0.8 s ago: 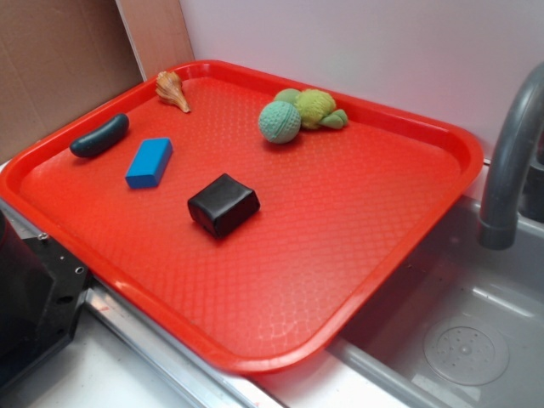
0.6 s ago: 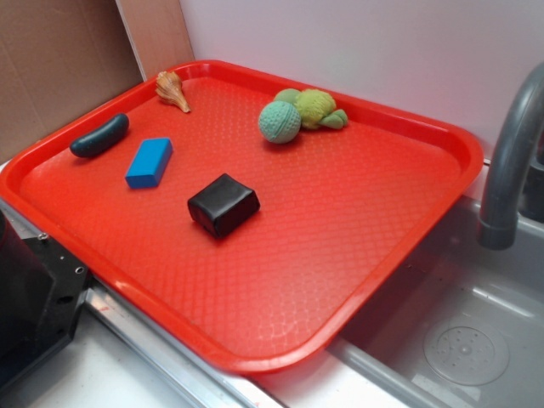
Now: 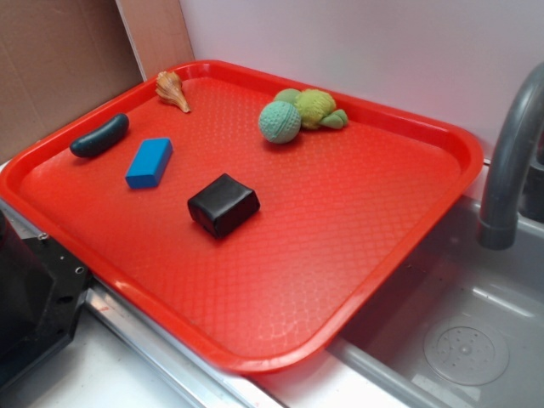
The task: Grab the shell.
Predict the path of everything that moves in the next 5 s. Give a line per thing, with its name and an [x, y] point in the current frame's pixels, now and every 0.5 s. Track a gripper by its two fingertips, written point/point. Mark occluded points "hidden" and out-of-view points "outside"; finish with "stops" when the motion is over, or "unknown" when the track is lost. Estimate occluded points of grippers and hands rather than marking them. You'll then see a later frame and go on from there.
brown conch shell: [172, 90] [172, 90] [172, 90] [172, 90] [172, 90] [172, 90] [172, 90] [174, 90] [186, 88] [172, 89] [166, 85]
robot's right gripper: [64, 1]/outside [81, 12]/[143, 10] [101, 22]/[164, 17] [157, 43]/[215, 29] [138, 62]/[193, 48] [145, 78]/[195, 63] [146, 79]/[196, 64] [150, 86]/[199, 72] [159, 93]/[200, 80] [150, 84]/[188, 74] [150, 81]/[186, 75]

